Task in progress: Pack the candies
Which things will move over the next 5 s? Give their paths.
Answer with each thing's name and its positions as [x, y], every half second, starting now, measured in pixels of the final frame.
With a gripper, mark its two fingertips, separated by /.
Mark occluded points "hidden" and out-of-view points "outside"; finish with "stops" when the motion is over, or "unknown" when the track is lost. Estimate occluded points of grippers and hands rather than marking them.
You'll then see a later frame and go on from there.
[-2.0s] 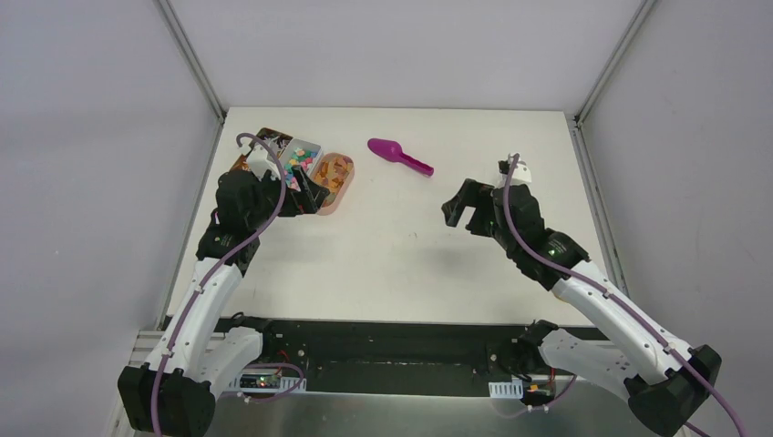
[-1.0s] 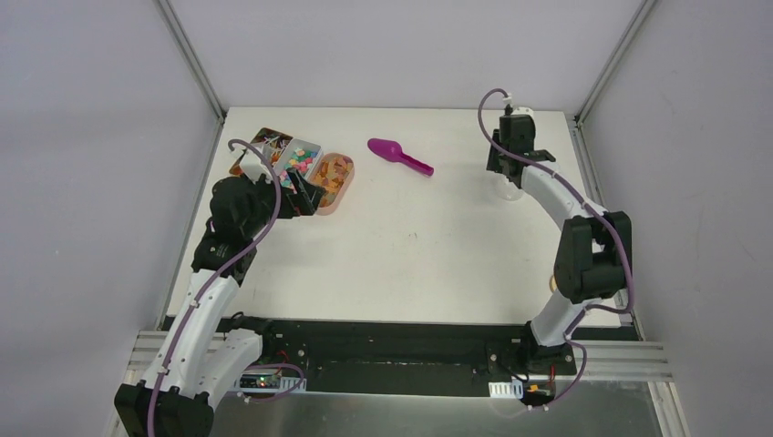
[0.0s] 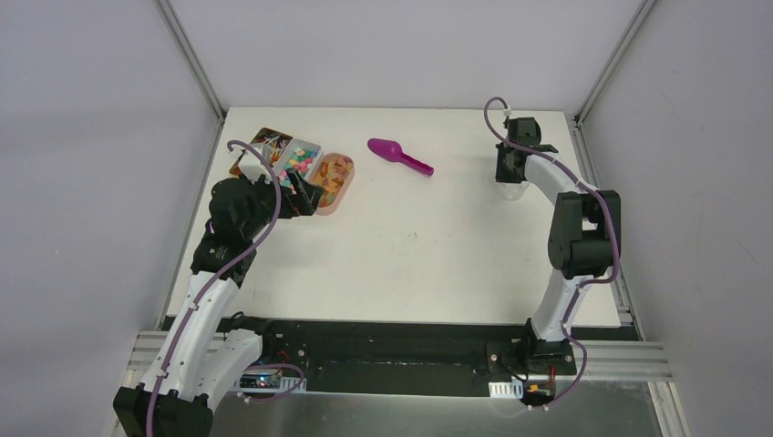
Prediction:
clear round jar: [511, 186] [480, 203] [443, 221] [408, 238] stops
robot's left gripper: [289, 186]/[322, 186] [288, 186]/[320, 185] [277, 189]/[311, 185] [272, 192]/[306, 187] stops
robot's right gripper: [501, 179]/[505, 179] [493, 185]/[493, 185] [424, 217]/[424, 217] [397, 237]/[398, 237] [382, 217]/[392, 212] [406, 176]/[424, 169] [416, 173]/[432, 165] [417, 172]/[435, 161] [413, 158]/[432, 144] [418, 165]/[433, 153] [423, 169]/[427, 165]

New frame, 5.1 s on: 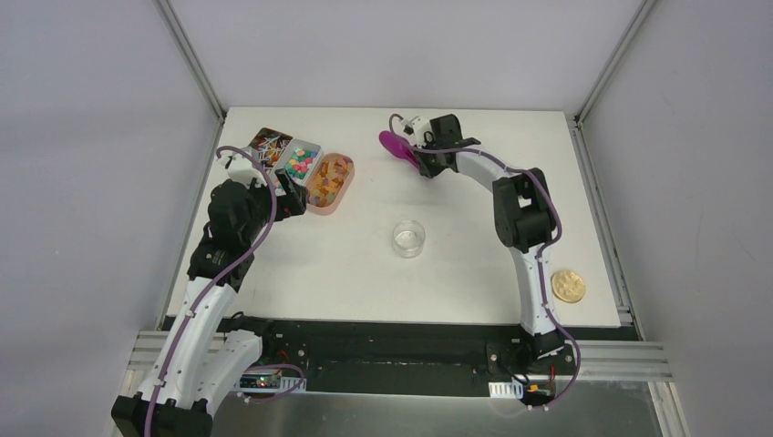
magenta plastic scoop: [402, 151] [391, 149] [378, 145] [363, 144] [343, 156] [337, 157] [336, 163] [341, 177] [356, 190] [361, 187] [366, 185]
robot's left gripper: [270, 192]/[304, 187] [273, 189]/[308, 184] [299, 169]/[327, 169] [327, 166]/[340, 168] [336, 170]/[344, 173] [339, 172]/[341, 172] [335, 172]/[339, 173] [336, 190]/[342, 193] [347, 203]/[353, 207] [336, 197]/[351, 207] [320, 180]/[352, 201]
robot's right gripper: [424, 171]/[428, 168] [424, 176]/[429, 174] [386, 180]/[389, 179] [367, 185]/[367, 184] [349, 199]/[349, 198] [343, 201]/[343, 200] [356, 190]/[362, 191] [363, 134]/[382, 135] [367, 158]/[380, 159] [378, 161]/[379, 161] [400, 168]/[400, 169]

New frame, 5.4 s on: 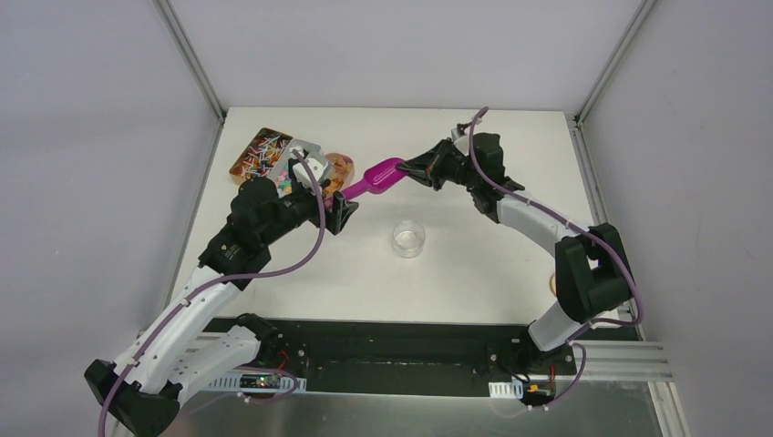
magenta plastic scoop: [370, 182] [370, 184] [368, 185] [349, 178] [326, 170] [318, 178] [310, 186] [310, 189] [314, 191] stops
robot's left gripper: [330, 178]/[357, 200] [347, 190]/[353, 196] [346, 192]/[352, 198] [333, 182]/[340, 187] [296, 166]/[304, 169] [290, 181]/[298, 183] [301, 180]/[309, 183] [301, 181]/[309, 183] [303, 192]/[311, 194] [304, 197]/[311, 199] [304, 201]/[311, 204]
robot's right gripper: [398, 166]/[398, 166] [396, 168]/[396, 168] [410, 162]/[423, 179] [440, 184]/[464, 190] [441, 212]/[466, 211] [436, 222]/[459, 220] [434, 212]/[459, 209] [436, 210]/[461, 207] stops

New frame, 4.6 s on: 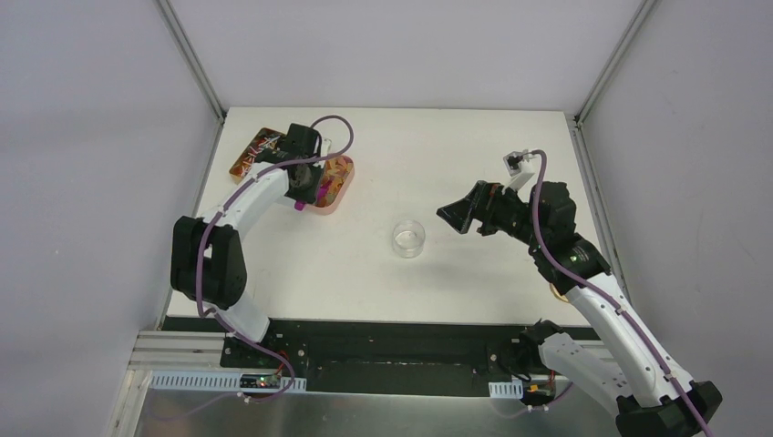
magenta plastic scoop: [316, 192] [317, 195] [315, 193] [314, 186] [329, 185] [354, 200] [367, 222] [373, 233] [378, 242] [367, 232] [346, 211]
orange gummy candy: hidden hidden hidden [327, 169] [345, 169] [377, 188] [395, 214] [401, 229] hidden hidden hidden
robot's left gripper: [304, 198]/[311, 200] [304, 202]/[311, 204] [302, 204]/[309, 206] [297, 201]/[305, 204] [305, 195]/[312, 199] [332, 206]/[337, 213] [341, 226]/[345, 234] [352, 232]/[355, 240] [361, 236]/[363, 245] [364, 232]/[366, 240] [346, 214]/[350, 221]
robot's right gripper: [439, 210]/[464, 207] [439, 210]/[465, 208] [441, 214]/[467, 211] [445, 213]/[471, 211] [451, 216]/[480, 213] [457, 217]/[487, 212] [460, 218]/[492, 213] stops

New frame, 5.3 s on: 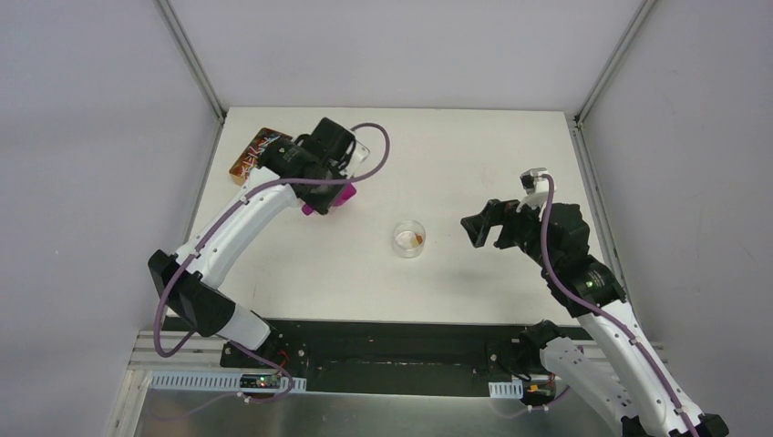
magenta plastic scoop: [332, 198] [314, 190] [310, 193] [309, 194] [312, 195] [316, 196] [319, 196] [314, 199] [312, 187] [335, 205] [358, 222]
robot's left gripper: [315, 200]/[322, 206] [302, 188]/[309, 193] [296, 191]/[303, 196] [298, 196]/[304, 201] [296, 205]/[303, 209] [302, 203]/[308, 207] [303, 203]/[309, 207] [295, 211]/[301, 215] [292, 198]/[299, 202] [319, 204]/[324, 210] [334, 220]/[337, 228]

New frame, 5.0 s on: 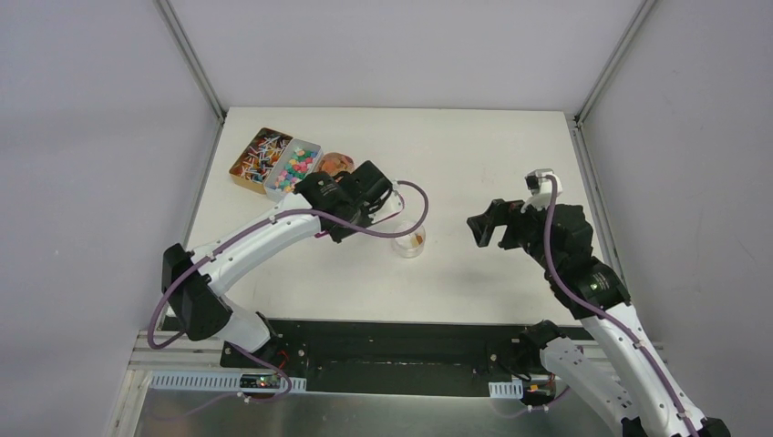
magenta plastic scoop: [360, 223] [368, 239] [368, 239] [371, 240] [377, 239] [380, 239] [384, 239] [386, 239] hidden hidden hidden
robot's left gripper: [335, 221]/[338, 229] [341, 232]/[343, 241] [340, 234]/[342, 242] [345, 236]/[347, 244] [350, 235]/[353, 243] [356, 233]/[358, 241] [360, 230]/[362, 238] [358, 232]/[360, 241] [361, 229]/[363, 237] [352, 218]/[354, 226] [304, 203]/[309, 210]
robot's right gripper: [470, 218]/[504, 214] [468, 220]/[498, 217] [451, 225]/[451, 225] [422, 222]/[422, 222] [407, 228]/[407, 228] [403, 236]/[403, 236] [405, 233]/[405, 233] [406, 234]/[406, 234] [410, 228]/[410, 228] [433, 210]/[433, 210] [439, 212]/[464, 213]

